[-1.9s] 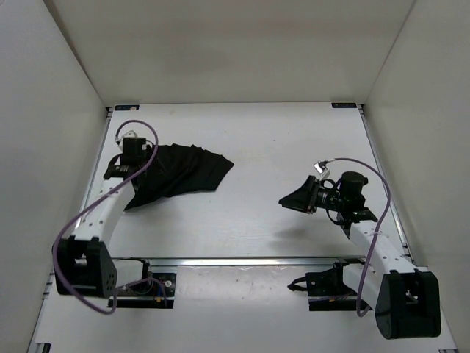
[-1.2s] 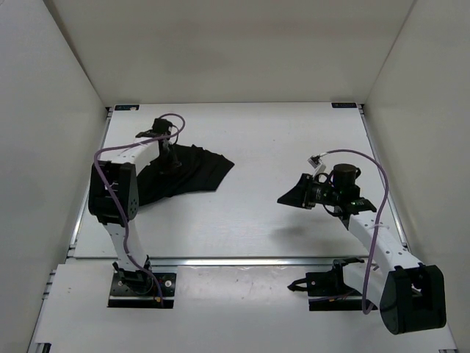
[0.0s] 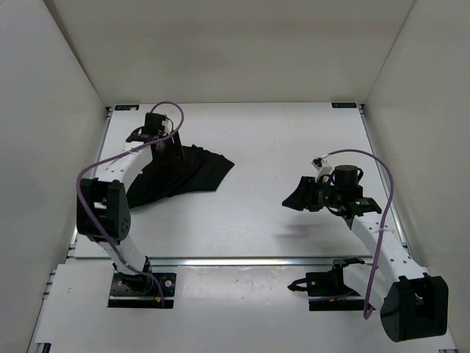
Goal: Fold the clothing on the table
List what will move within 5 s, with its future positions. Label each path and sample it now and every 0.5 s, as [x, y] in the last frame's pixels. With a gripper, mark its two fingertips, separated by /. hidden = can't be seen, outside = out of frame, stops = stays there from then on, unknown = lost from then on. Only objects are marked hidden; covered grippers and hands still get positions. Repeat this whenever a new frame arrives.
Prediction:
black pleated skirt: [173, 174] [200, 159] [232, 142] [248, 141] [218, 181] [217, 180] [217, 179] [222, 170] [222, 169] [221, 171] [234, 179]
robot's left gripper: [164, 162]/[182, 157] [155, 178]/[175, 176] [205, 163]/[205, 163] [210, 119]/[210, 118] [205, 164]/[207, 157] [174, 165]/[180, 157] [181, 214]/[188, 209] [179, 198]/[179, 198] [182, 218]/[182, 218] [184, 219]/[184, 219] [188, 211]/[188, 211]
robot's right gripper: [284, 203]/[292, 202] [285, 202]/[292, 202] [287, 202]/[290, 202] [292, 198]/[303, 199] [283, 196]/[297, 196] [259, 212]/[275, 208] [249, 208]/[253, 207] [296, 160]/[298, 161] [269, 192]/[285, 191] [253, 196]/[257, 197] [290, 149]/[292, 149]

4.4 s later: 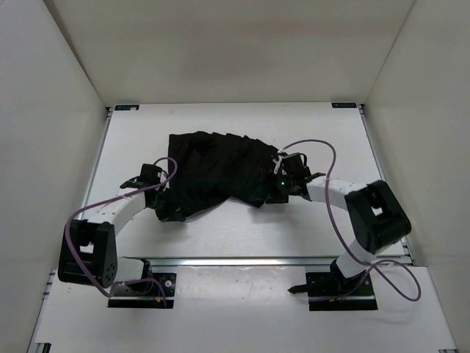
black pleated skirt: [220, 170] [233, 178] [241, 183] [241, 183] [242, 167] [241, 134] [241, 133] [237, 146] [243, 187] [247, 204] [246, 201]
robot's left gripper: [185, 219]/[185, 219] [186, 215]/[186, 215] [189, 227]/[195, 224] [182, 219]/[189, 215] [199, 209]/[199, 209] [175, 109]/[175, 109] [186, 101]/[186, 101] [186, 132]/[186, 132] [188, 222]/[197, 214] [193, 237]/[204, 232] [203, 245]/[203, 245]
robot's right gripper: [252, 198]/[265, 200] [286, 157]/[286, 157] [282, 190]/[295, 192] [273, 225]/[285, 227] [279, 222]/[279, 222] [300, 129]/[300, 129] [280, 101]/[280, 101] [286, 126]/[286, 126] [285, 208]/[298, 212] [293, 239]/[308, 241] [297, 251]/[297, 251]

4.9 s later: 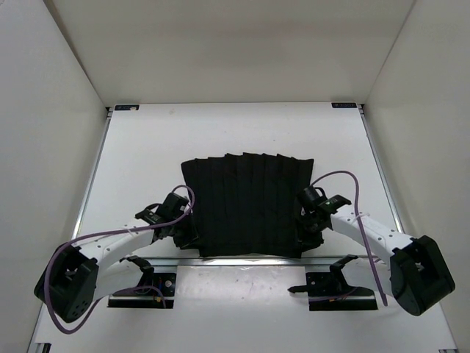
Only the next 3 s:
black pleated skirt: [247, 204] [242, 191] [243, 189] [244, 179] [245, 176] [265, 176] [255, 178]
robot's left gripper: [201, 247]/[206, 244] [199, 223]/[199, 223] [200, 202]/[202, 201] [196, 176]/[199, 167] [182, 182]/[190, 173] [211, 190]/[211, 190] [228, 195]/[228, 195]
robot's right gripper: [297, 249]/[301, 249] [292, 230]/[292, 230] [294, 202]/[294, 202] [298, 166]/[309, 172] [289, 196]/[302, 203] [312, 193]/[312, 193] [260, 163]/[260, 163]

